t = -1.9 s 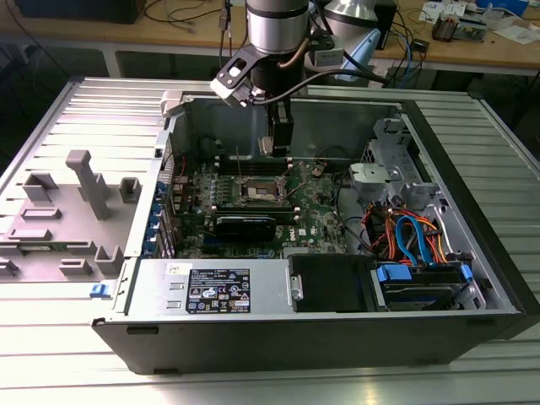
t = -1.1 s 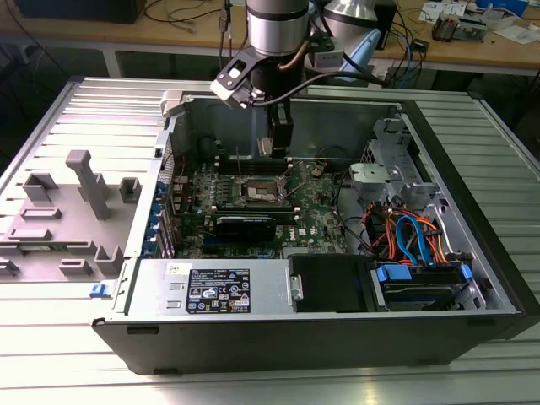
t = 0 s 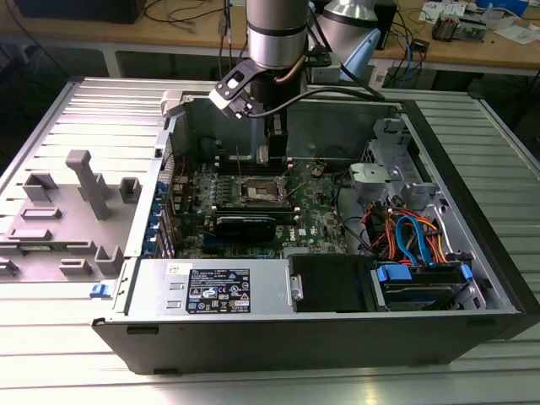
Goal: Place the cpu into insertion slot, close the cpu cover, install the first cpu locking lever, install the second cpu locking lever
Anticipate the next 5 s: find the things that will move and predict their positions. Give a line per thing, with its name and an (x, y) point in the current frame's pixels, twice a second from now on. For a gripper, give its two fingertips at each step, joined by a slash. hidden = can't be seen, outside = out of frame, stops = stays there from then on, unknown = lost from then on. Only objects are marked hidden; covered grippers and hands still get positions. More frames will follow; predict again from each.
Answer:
silver CPU chip: (270, 154) (270, 154) (270, 154) (270, 155) (269, 158) (266, 162) (266, 163) (266, 163) (266, 164) (266, 166) (265, 170)
gripper: (274, 165)/(273, 148) (274, 166)/(273, 148) (274, 166)/(273, 148) (274, 166)/(273, 148) (274, 169)/(272, 152) (270, 174)/(268, 157) (270, 174)/(268, 157) (270, 174)/(268, 157) (269, 175)/(268, 158) (269, 178)/(268, 161) (269, 183)/(267, 166)

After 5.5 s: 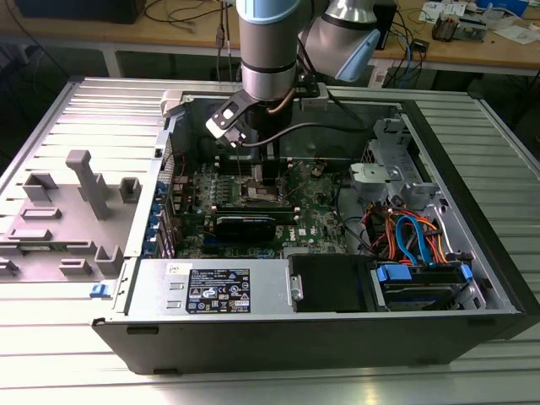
silver CPU chip: (265, 173) (265, 173) (265, 173) (265, 174) (264, 176) (262, 180) (262, 183) stops
gripper: (269, 184)/(267, 167) (269, 184)/(267, 167) (269, 184)/(267, 167) (269, 185)/(267, 168) (268, 187)/(266, 170) (266, 190)/(264, 173) (266, 194)/(264, 177) stops

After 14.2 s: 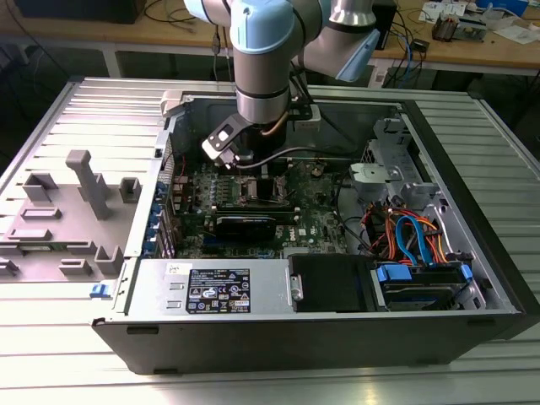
gripper: (264, 202)/(263, 182) (265, 200)/(263, 180) (265, 197)/(264, 177) (265, 193)/(264, 176) (265, 188)/(264, 183) (264, 185)/(264, 185) stops

